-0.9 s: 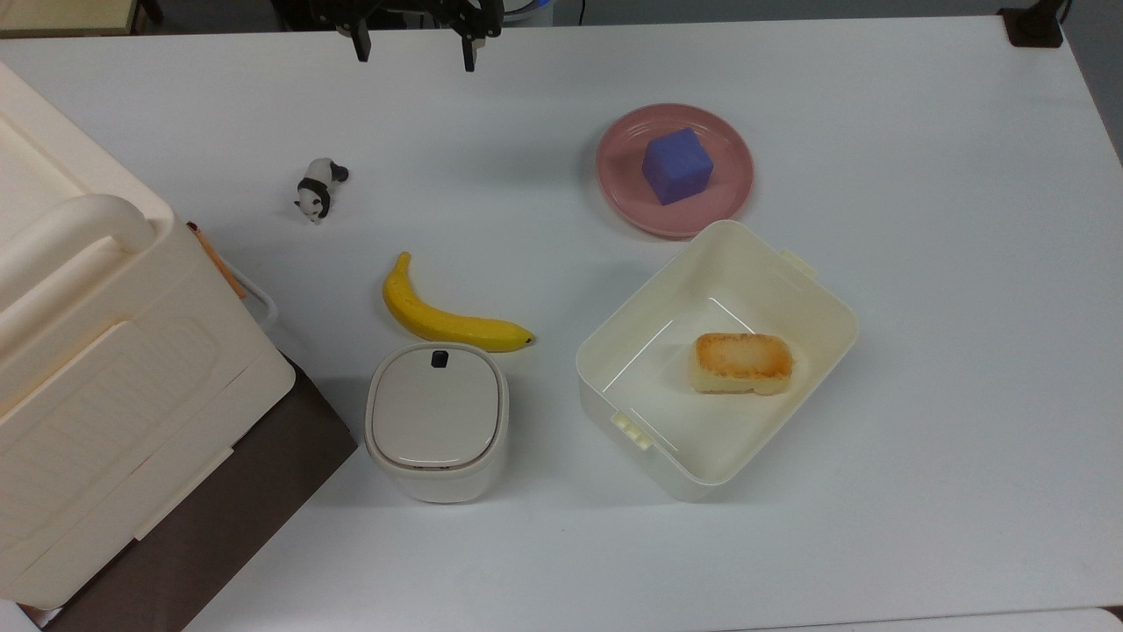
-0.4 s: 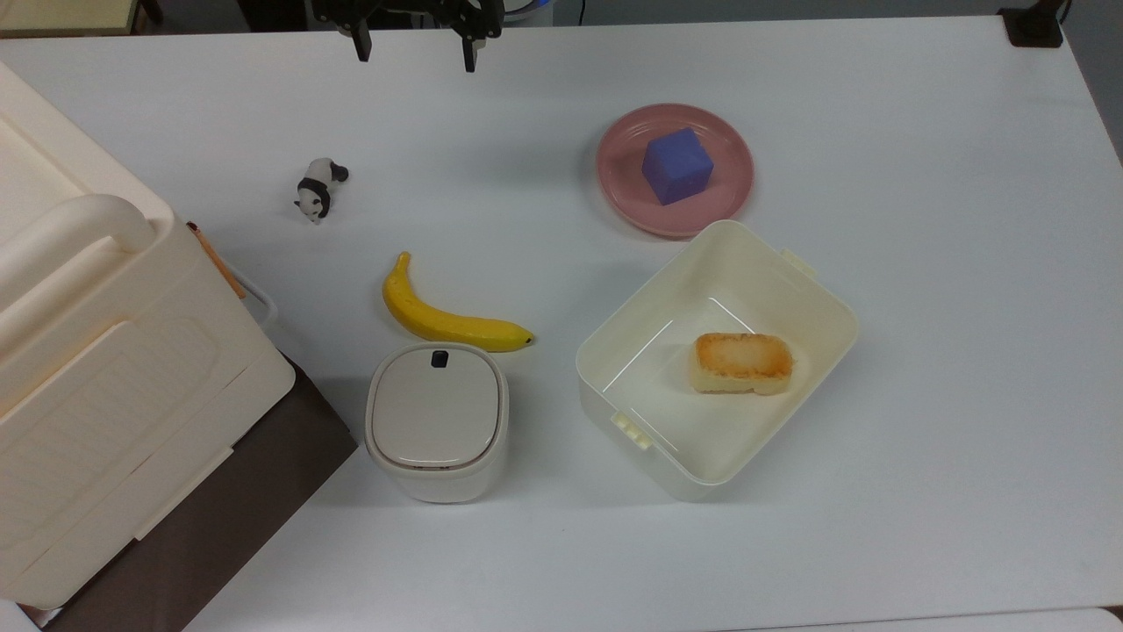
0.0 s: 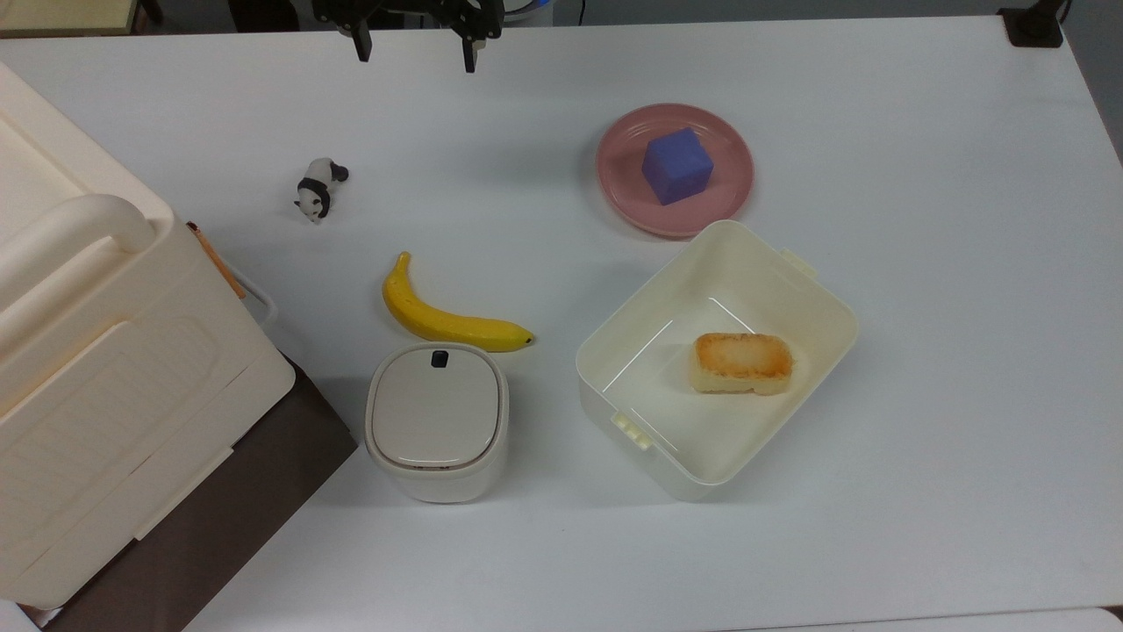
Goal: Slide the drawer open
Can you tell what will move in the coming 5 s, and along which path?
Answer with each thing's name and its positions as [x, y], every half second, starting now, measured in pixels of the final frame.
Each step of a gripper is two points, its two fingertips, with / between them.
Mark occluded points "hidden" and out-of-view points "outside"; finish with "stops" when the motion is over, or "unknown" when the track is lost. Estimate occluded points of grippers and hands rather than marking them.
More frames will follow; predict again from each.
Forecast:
brown wooden drawer with white handle: [147, 342] [147, 342] [147, 342] [147, 342] [147, 342] [147, 342] [147, 342] [147, 342] [166, 328] [188, 309] [216, 284]
gripper: [370, 55]/[466, 65] [369, 55]/[465, 65] [336, 56]/[432, 62] [226, 79]/[323, 68] [169, 153]/[268, 149] [174, 207]/[270, 206] [193, 241]/[286, 241] [198, 262]/[290, 262] [241, 272]/[331, 280] [272, 265]/[360, 276] [307, 237]/[392, 245]

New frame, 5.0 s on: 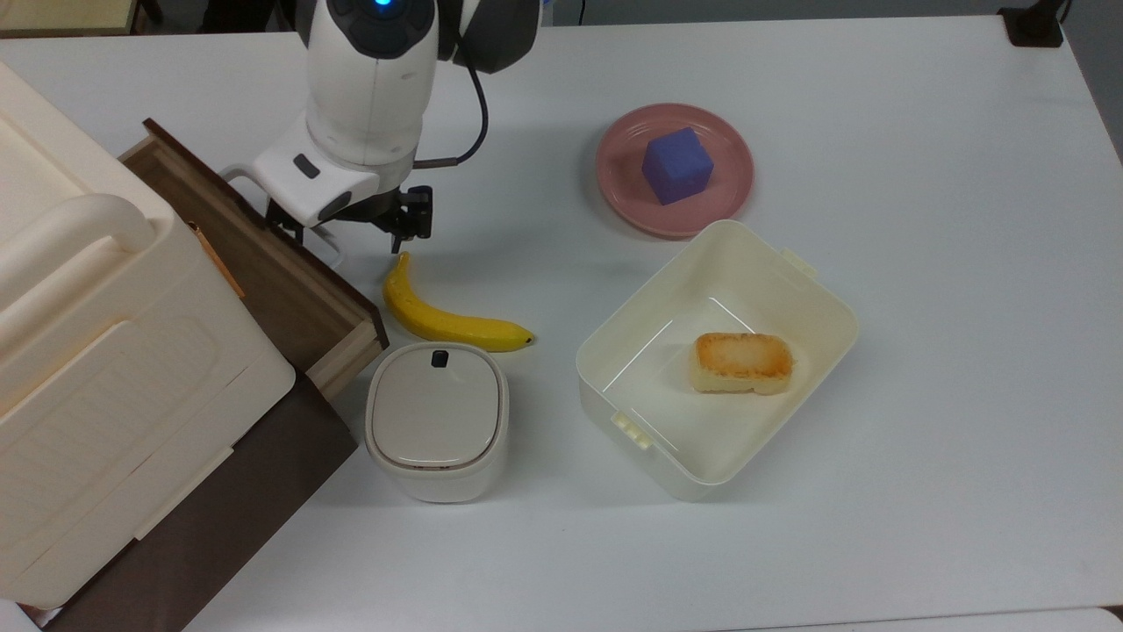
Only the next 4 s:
gripper: [305, 238]/[391, 246] [324, 222]/[410, 231] [297, 146]/[390, 162] [349, 38]/[445, 56] [367, 32]/[463, 49] [375, 46]/[467, 61] [367, 62]/[457, 69] [360, 64]/[450, 70] [328, 62]/[420, 79]

